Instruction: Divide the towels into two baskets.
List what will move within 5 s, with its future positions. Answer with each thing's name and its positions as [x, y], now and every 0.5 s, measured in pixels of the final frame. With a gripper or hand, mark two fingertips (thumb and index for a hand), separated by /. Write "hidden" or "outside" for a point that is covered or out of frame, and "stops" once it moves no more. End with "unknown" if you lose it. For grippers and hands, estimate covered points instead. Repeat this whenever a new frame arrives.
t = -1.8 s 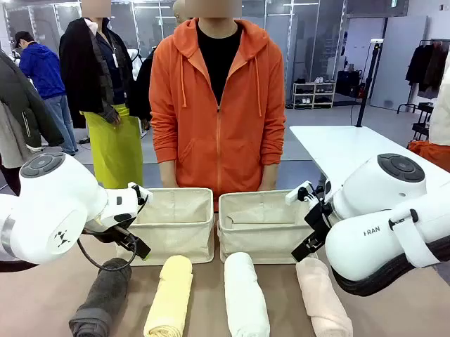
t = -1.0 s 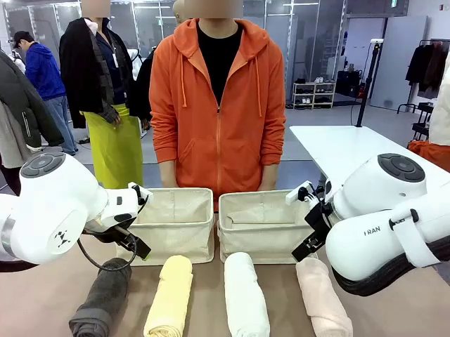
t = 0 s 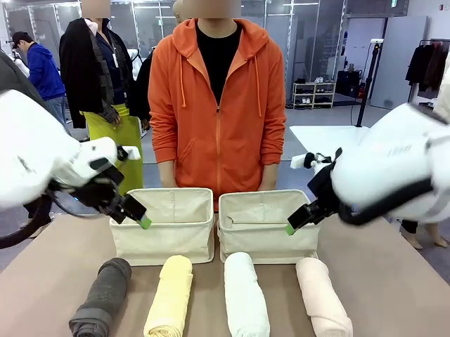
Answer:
hand on the left: [179, 199]/[174, 209] [178, 199]/[174, 209] [178, 199]/[174, 209] [178, 199]/[174, 209] [187, 194]/[184, 205] [180, 178]/[175, 189] [175, 176]/[167, 192] [174, 178]/[165, 195] [170, 176]/[163, 194] [168, 177]/[161, 195] [168, 178]/[161, 197]
hand on the right: [257, 201]/[260, 211] [256, 200]/[260, 211] [256, 200]/[259, 211] [255, 200]/[259, 211] [256, 200]/[260, 211] [268, 200]/[271, 210] [279, 198]/[282, 208] [281, 198]/[285, 209] [266, 200]/[269, 211] [257, 200]/[260, 211] [255, 200]/[259, 211]
robot's left gripper: [148, 227]/[124, 220] [113, 189]/[104, 203] [27, 173]/[25, 199] outside outside outside outside outside [27, 196]/[5, 214] [67, 239]/[41, 245] [86, 257]/[57, 260]
robot's right gripper: [313, 222]/[289, 232] [327, 212]/[314, 197] [417, 207]/[415, 178] outside outside stops

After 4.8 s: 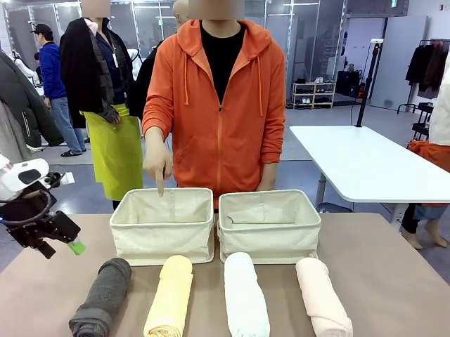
dark gray rolled towel: [102, 299] [103, 299] [104, 300] [105, 300] [103, 300] [102, 300] [101, 301] [101, 295] [101, 289] [122, 229] [134, 216]
robot's left gripper: [80, 252]/[53, 255] [99, 264]/[69, 270] [114, 278]/[83, 285] [123, 294]/[92, 301] [124, 301]/[103, 306] [119, 302]/[105, 306] [117, 302]/[105, 306] [117, 302]/[104, 306] [116, 296]/[107, 293] [130, 241]/[129, 231] [140, 226]/[140, 215]

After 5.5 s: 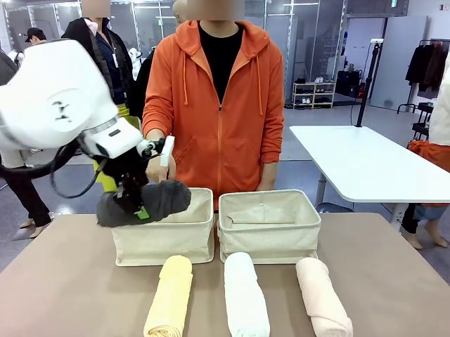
dark gray rolled towel: [144, 204] [155, 191] [159, 197] [163, 215] [167, 224] [170, 229] stops
hand on the left: [172, 180]/[164, 199] [174, 176]/[168, 193] [176, 167]/[174, 183] [177, 192]/[174, 204] [177, 198]/[173, 209] stops
robot's left gripper: [145, 217]/[147, 206] [154, 199]/[159, 190] [159, 206]/[163, 197] [161, 219]/[167, 205] [159, 218]/[166, 197] [159, 219]/[167, 198] [159, 219]/[167, 198] [161, 214]/[167, 195] [136, 197]/[138, 189] [74, 219]/[76, 221] outside

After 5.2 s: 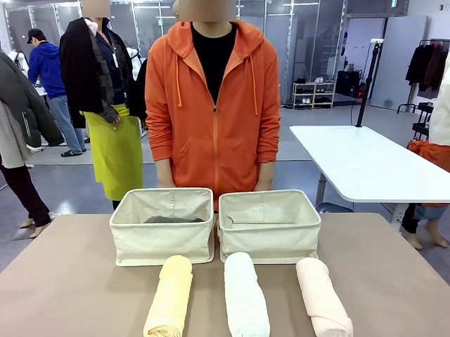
hand on the left: [176, 197]/[172, 208] [183, 197]/[178, 208] [189, 196]/[184, 207] [190, 195]/[185, 206] [184, 195]/[179, 205] [173, 194]/[169, 204] [176, 194]/[172, 205] [179, 195]/[175, 206] stops
hand on the right: [252, 200]/[256, 211] [257, 187]/[258, 197] [266, 177]/[272, 191] [270, 174]/[278, 191] [267, 174]/[276, 192] [265, 176]/[274, 194] [263, 176]/[273, 194] stops
robot's right gripper: outside outside outside outside [442, 229]/[426, 201] [377, 250]/[350, 235] [352, 268]/[321, 261] [337, 281]/[305, 278] [332, 296]/[299, 296] [331, 298]/[298, 299] [329, 299]/[300, 300]

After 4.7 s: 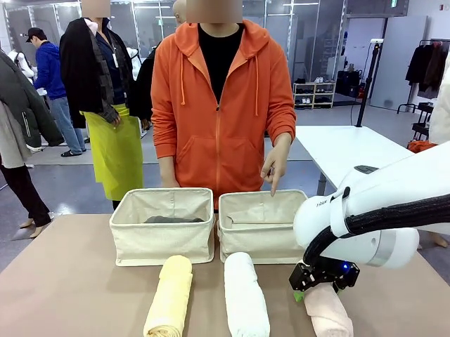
pale pink rolled towel: [323, 300] [323, 300] [323, 299] [325, 279] [317, 259] [306, 240] [295, 221] [281, 212] [268, 209] [266, 217] [264, 225]
hand on the right: [262, 177]/[272, 197] [262, 176]/[272, 197] [263, 176]/[273, 196] [263, 176]/[273, 196] [263, 176]/[273, 195] [263, 176]/[273, 195] [264, 176]/[273, 194] [261, 184]/[268, 199] [257, 193]/[262, 205] [255, 197]/[260, 208] [254, 200]/[257, 211]
robot's right gripper: [331, 298]/[298, 299] [319, 302]/[307, 303] [314, 301]/[313, 301] [322, 284]/[310, 288] [300, 239]/[294, 248] [298, 240]/[293, 250] [291, 228]/[288, 237] [269, 200]/[272, 208] [262, 210]/[265, 218] [259, 214]/[263, 225] [258, 206]/[265, 223]

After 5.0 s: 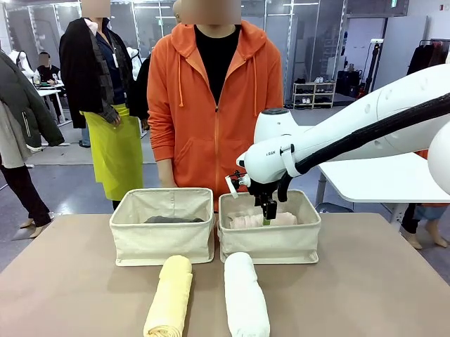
hand on the left: [178, 197]/[174, 207] [178, 197]/[174, 207] [178, 197]/[173, 207] [176, 197]/[172, 207] [176, 197]/[172, 207] [176, 197]/[172, 207] [177, 197]/[172, 207] [177, 193]/[173, 203] [175, 176]/[171, 184] [172, 168]/[168, 176] [170, 173]/[163, 185]
hand on the right: [254, 200]/[257, 211] [254, 200]/[257, 211] [253, 200]/[257, 211] [252, 200]/[256, 211] [252, 200]/[255, 211] [252, 200]/[255, 211] [252, 200]/[255, 211] [255, 200]/[259, 210] [269, 198]/[273, 209] [275, 198]/[279, 208] [269, 199]/[273, 210]
robot's right gripper: [258, 206]/[265, 223] [258, 206]/[265, 224] [258, 206]/[265, 224] [258, 206]/[265, 224] [272, 184]/[278, 202] [314, 196]/[314, 206] [376, 225]/[385, 219] outside outside stops

